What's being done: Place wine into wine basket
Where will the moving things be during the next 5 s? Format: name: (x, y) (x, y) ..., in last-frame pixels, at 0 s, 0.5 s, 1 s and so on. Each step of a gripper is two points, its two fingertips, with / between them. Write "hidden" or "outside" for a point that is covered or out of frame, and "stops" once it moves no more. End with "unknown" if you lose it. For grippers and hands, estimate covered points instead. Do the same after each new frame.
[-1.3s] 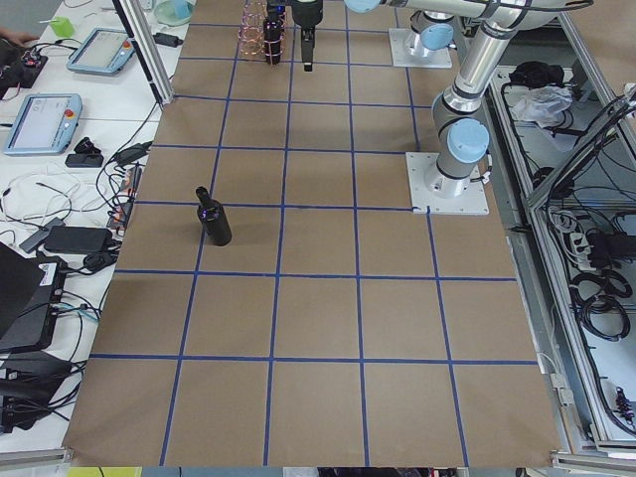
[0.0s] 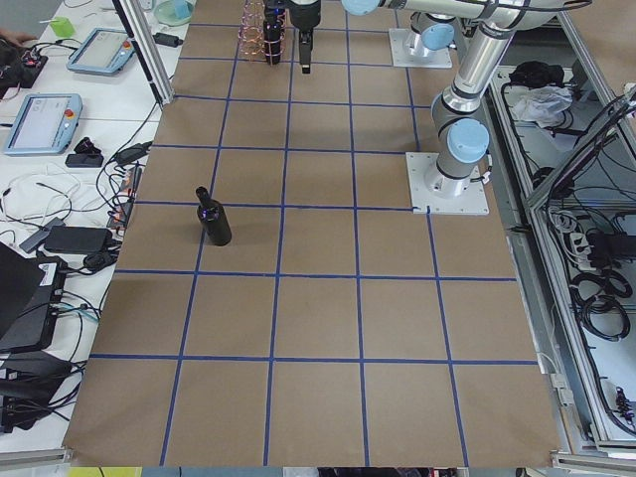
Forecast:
robot's left gripper: (307, 73)/(308, 51) (306, 75)/(308, 53) (305, 82)/(305, 59) (279, 114)/(279, 89) (247, 161)/(250, 135) (223, 190)/(227, 163) (210, 205)/(214, 178) (208, 209)/(212, 182) (203, 210)/(207, 184) (204, 211)/(207, 188) (203, 206)/(205, 196)

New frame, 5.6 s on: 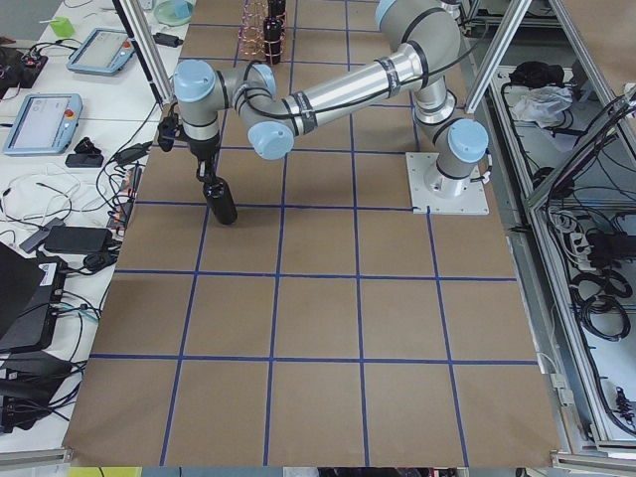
dark wine bottle: (219, 197) (241, 141) (265, 120) (289, 103) (292, 102) stops
robot's left gripper: (210, 181)/(212, 172) (233, 127)/(233, 119) (264, 93)/(264, 86) (284, 84)/(285, 78) (286, 84)/(288, 76) (286, 76)/(289, 57) (279, 72)/(280, 51) (273, 93)/(274, 70) (280, 97)/(280, 75) (284, 96)/(284, 74) (286, 96)/(286, 74)
robot's right gripper: outside outside outside outside outside outside (298, 4)/outside (295, 42)/(303, 26) (292, 61)/(303, 46) (291, 79)/(298, 63) (299, 88)/(302, 71)

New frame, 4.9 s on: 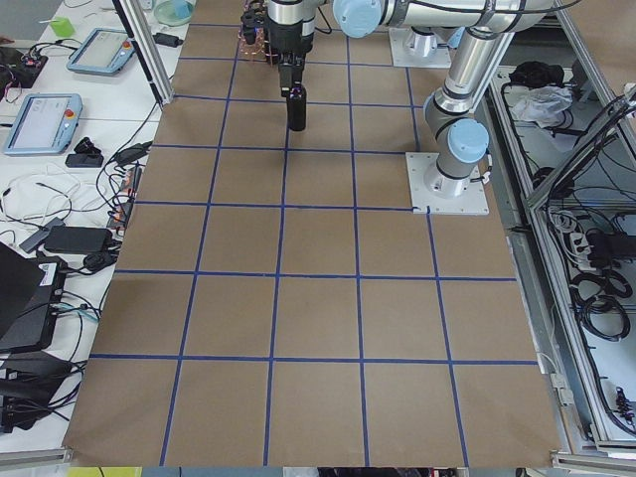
dark wine bottle: (296, 102) (296, 102) (296, 102) (296, 102) (297, 99) (297, 96) (303, 78) (318, 39) hidden hidden hidden
robot's right gripper: (298, 87)/(301, 70) (300, 85)/(301, 78) (300, 83)/(301, 80) (297, 85)/(299, 74) (292, 82)/(293, 72) (293, 81)/(293, 75) (293, 59)/(294, 52) (311, 19)/(311, 14) outside outside outside

